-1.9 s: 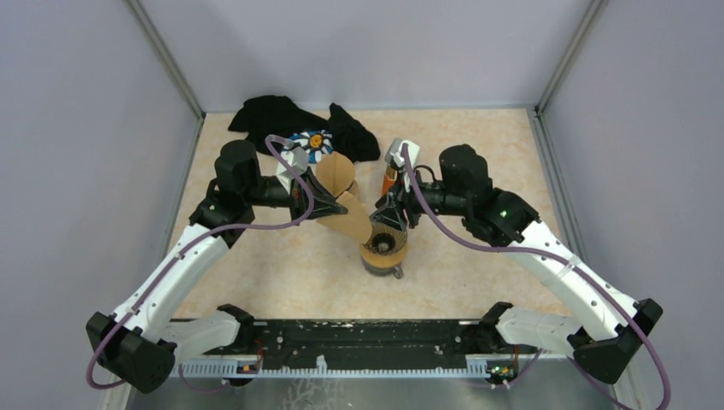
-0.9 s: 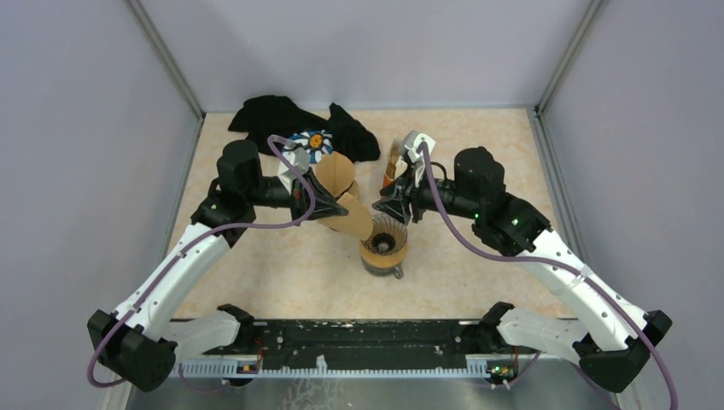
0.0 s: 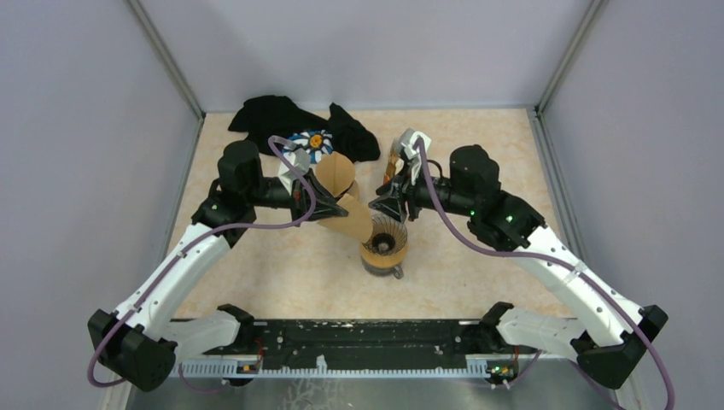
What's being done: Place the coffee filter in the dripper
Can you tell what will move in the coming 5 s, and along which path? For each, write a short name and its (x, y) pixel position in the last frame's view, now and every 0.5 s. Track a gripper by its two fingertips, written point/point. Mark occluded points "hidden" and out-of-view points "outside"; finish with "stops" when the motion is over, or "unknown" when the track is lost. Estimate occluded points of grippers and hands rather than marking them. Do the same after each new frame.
robot's left gripper: (348, 213)/(348, 213) (348, 213)/(348, 213) (348, 212)/(348, 212) (348, 213)/(348, 213) (348, 212)/(348, 212) (348, 212)/(348, 212) (348, 211)/(348, 211) (348, 212)/(348, 212) (348, 215)/(348, 215) (348, 214)/(348, 214) (343, 194)/(344, 211)
robot's right gripper: (369, 202)/(375, 191) (367, 201)/(373, 190) (364, 206)/(369, 195) (363, 207)/(369, 196) (363, 207)/(369, 196) (363, 207)/(369, 196) (363, 207)/(369, 196) (363, 209)/(368, 198) (360, 217)/(364, 206) (357, 217)/(358, 214) (363, 216)/(364, 215)

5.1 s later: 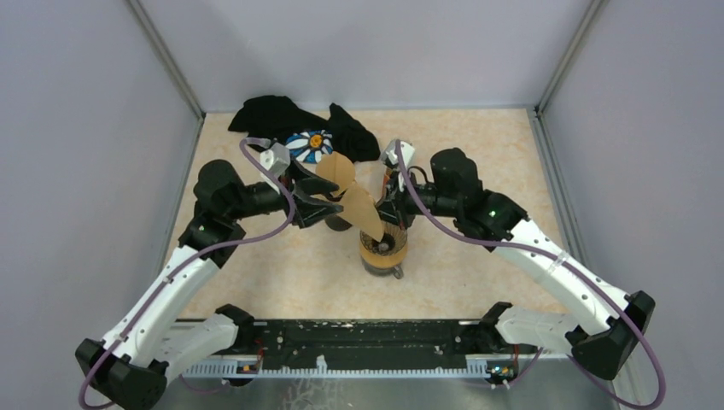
brown paper coffee filter: (361, 212) (387, 209) (408, 208) (408, 210) (407, 210) (397, 212) (388, 215) (382, 219) (381, 224) (382, 228) (383, 230)
robot's left gripper: (339, 187)/(343, 207) (346, 193)/(361, 207) (360, 203)/(381, 212) (371, 207)/(393, 210) (377, 205)/(398, 205) (380, 208)/(402, 206) (378, 208)/(385, 207) (373, 217)/(373, 217) (365, 231)/(365, 231) (374, 238)/(374, 238) (372, 237)/(372, 237)
robot's right gripper: (368, 212)/(369, 212) (389, 197)/(389, 197) (412, 194)/(412, 193) (411, 195)/(412, 195) (409, 196)/(409, 196) (405, 199)/(406, 198) (402, 201)/(402, 201) (398, 206)/(399, 206) (391, 217)/(393, 217) (383, 219)/(390, 216) (398, 219)/(399, 218)

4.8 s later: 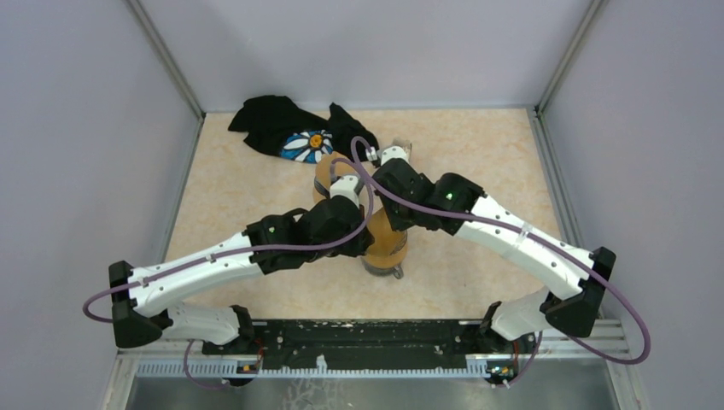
robot's left gripper: (373, 239)/(373, 239) (368, 235)/(368, 235) (369, 226)/(369, 226) (372, 232)/(372, 232) (366, 239)/(366, 239) (368, 239)/(368, 239) (367, 237)/(370, 237) (361, 236)/(368, 236) (354, 238)/(369, 239) stops
robot's right gripper: (394, 217)/(396, 216) (396, 220)/(398, 219) (391, 223)/(399, 219) (397, 224)/(402, 222) (408, 222)/(411, 221) (406, 222)/(409, 221) (407, 223)/(409, 222) (408, 224)/(410, 223) (404, 225)/(407, 224) (403, 230)/(410, 227) (401, 233)/(412, 228)

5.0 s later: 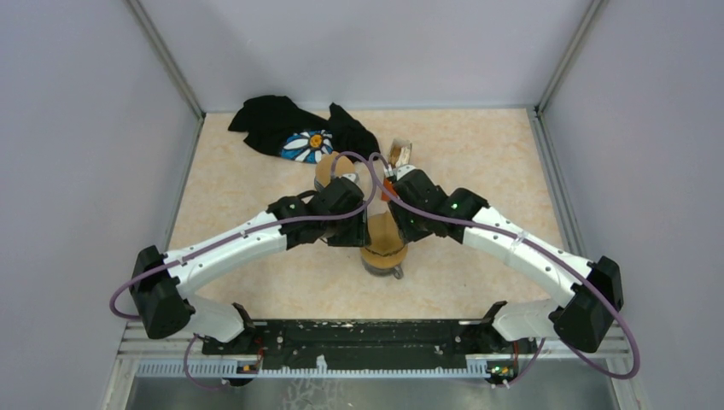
robot's left gripper: (353, 241)/(370, 241) (353, 241)/(371, 241) (352, 240)/(372, 240) (352, 237)/(376, 236) (343, 222)/(371, 223) (292, 196)/(324, 191) (266, 190)/(298, 183) (285, 171)/(316, 167) (287, 174)/(316, 168) (289, 185)/(318, 179) (291, 188)/(319, 182)
robot's right gripper: (401, 233)/(412, 229) (399, 233)/(410, 229) (397, 233)/(412, 227) (396, 233)/(413, 226) (402, 221)/(429, 212) (437, 199)/(477, 193) (445, 194)/(487, 190) (385, 166)/(422, 156) (349, 166)/(380, 154) (346, 171)/(375, 160) (346, 177)/(374, 166)

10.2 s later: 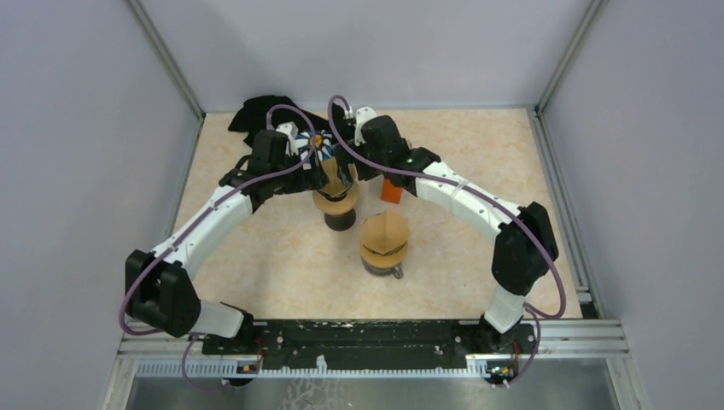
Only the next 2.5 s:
robot's left gripper: (298, 184)/(327, 179) (297, 182)/(326, 177) (294, 177)/(323, 173) (266, 163)/(298, 159) (230, 185)/(265, 181) (224, 203)/(258, 199)
robot's right gripper: (339, 174)/(366, 161) (339, 168)/(367, 156) (340, 167)/(368, 155) (383, 147)/(419, 139) (451, 162)/(493, 164) (468, 178)/(510, 184)

